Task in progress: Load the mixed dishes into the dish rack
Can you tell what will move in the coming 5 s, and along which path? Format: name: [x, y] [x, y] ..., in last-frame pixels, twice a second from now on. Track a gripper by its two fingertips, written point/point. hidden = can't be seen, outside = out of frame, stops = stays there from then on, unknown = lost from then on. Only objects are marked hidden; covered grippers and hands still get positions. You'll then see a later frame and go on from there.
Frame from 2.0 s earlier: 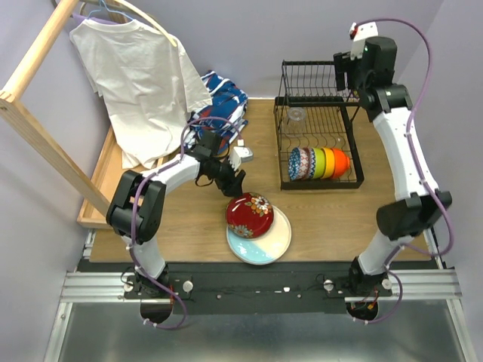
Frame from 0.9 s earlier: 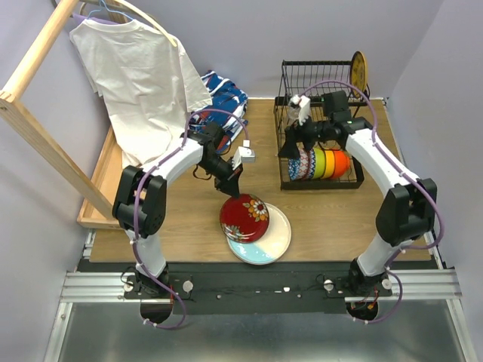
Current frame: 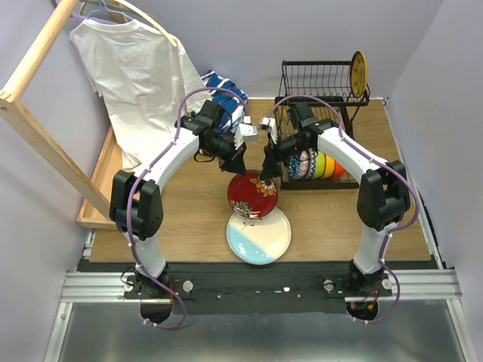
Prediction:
red floral plate: [253, 195] [252, 188] [266, 149] [311, 58] [336, 41] [346, 52] hidden hidden hidden hidden hidden
robot's left gripper: [247, 173]/[247, 173] [246, 166]/[246, 166] [222, 120]/[233, 130] [207, 133]/[229, 144] [206, 142]/[228, 150] [207, 141]/[229, 149] [207, 141]/[229, 149] [208, 141]/[230, 148] [208, 141]/[230, 148] [209, 142]/[230, 149] [214, 144]/[235, 152]
robot's right gripper: [259, 178]/[262, 167] [260, 172]/[260, 172] [279, 135]/[279, 135] [325, 45]/[325, 45] [355, 41]/[355, 41] [364, 49]/[364, 49] [362, 58]/[362, 58] [361, 66]/[361, 66] [359, 70]/[359, 70] stops

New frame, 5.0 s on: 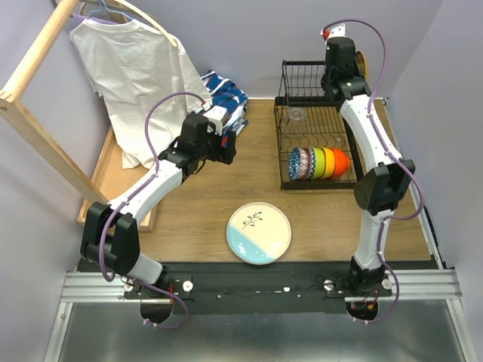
robot's left gripper: [214, 144]/[235, 152] [215, 144]/[236, 151] [215, 144]/[236, 151] [215, 145]/[237, 152] [223, 151]/[242, 159] [235, 167]/[250, 178] [242, 196]/[249, 209] [247, 208]/[248, 209] [247, 206]/[247, 206] [250, 199]/[250, 199] [250, 194]/[250, 194]
robot's right gripper: [359, 70]/[359, 70] [366, 59]/[366, 59] [364, 62]/[364, 62] [358, 67]/[358, 67] [349, 66]/[364, 62] [347, 51]/[373, 47] [304, 136]/[327, 127] [302, 171]/[319, 160] [290, 196]/[300, 185] [278, 209]/[281, 195] [272, 205]/[272, 205]

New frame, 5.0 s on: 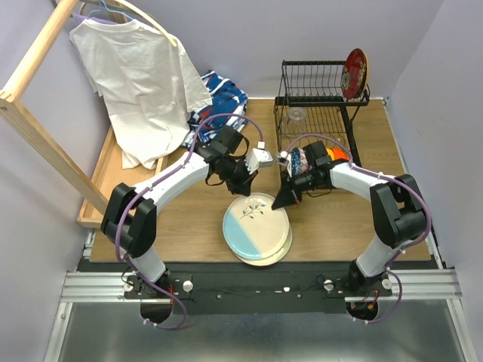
cream and blue plate: [256, 226] [261, 194] [265, 149] [311, 54] [342, 45] [351, 53] [350, 59] [350, 63] stops
robot's left gripper: [250, 195]/[250, 195] [229, 148]/[238, 156] [216, 104]/[230, 111] [220, 109]/[235, 116] [223, 120]/[238, 127] [225, 126]/[239, 134] [226, 128]/[240, 135] [225, 130]/[240, 137] [227, 129]/[244, 138] [234, 168]/[247, 181] [241, 199]/[248, 212]
robot's right gripper: [272, 206]/[272, 206] [277, 174]/[277, 174] [287, 133]/[287, 133] [335, 49]/[335, 49] [358, 44]/[358, 44] [366, 52]/[366, 52] [364, 57]/[364, 57] [365, 61]/[365, 61] [359, 64]/[365, 64] [354, 51]/[379, 48] [304, 149]/[323, 136]

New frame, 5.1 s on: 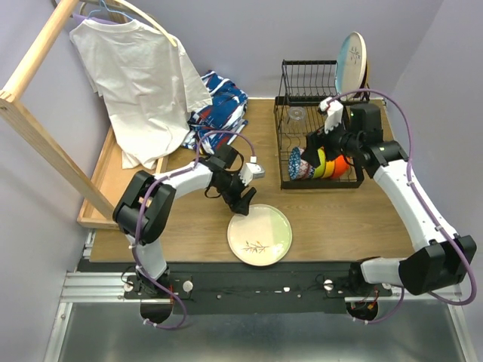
cream and green plate: [260, 235] [260, 235] [253, 224] [252, 214] [252, 197] [258, 154] [302, 50] [334, 49] hidden hidden hidden
robot's left gripper: [242, 202]/[248, 214] [252, 208]/[252, 208] [247, 195]/[247, 195] [249, 186]/[249, 186] [242, 164]/[249, 176] [206, 82]/[231, 99] [202, 103]/[229, 111] [210, 116]/[236, 121] [212, 121]/[237, 126] stops
robot's right gripper: [302, 156]/[320, 143] [296, 173]/[309, 161] [281, 185]/[284, 171] [270, 198]/[268, 184] [266, 188]/[266, 188] [273, 154]/[274, 153] [315, 62]/[316, 62] [342, 54]/[342, 54] [353, 53]/[353, 53] [352, 63]/[352, 63] [349, 69]/[349, 69]

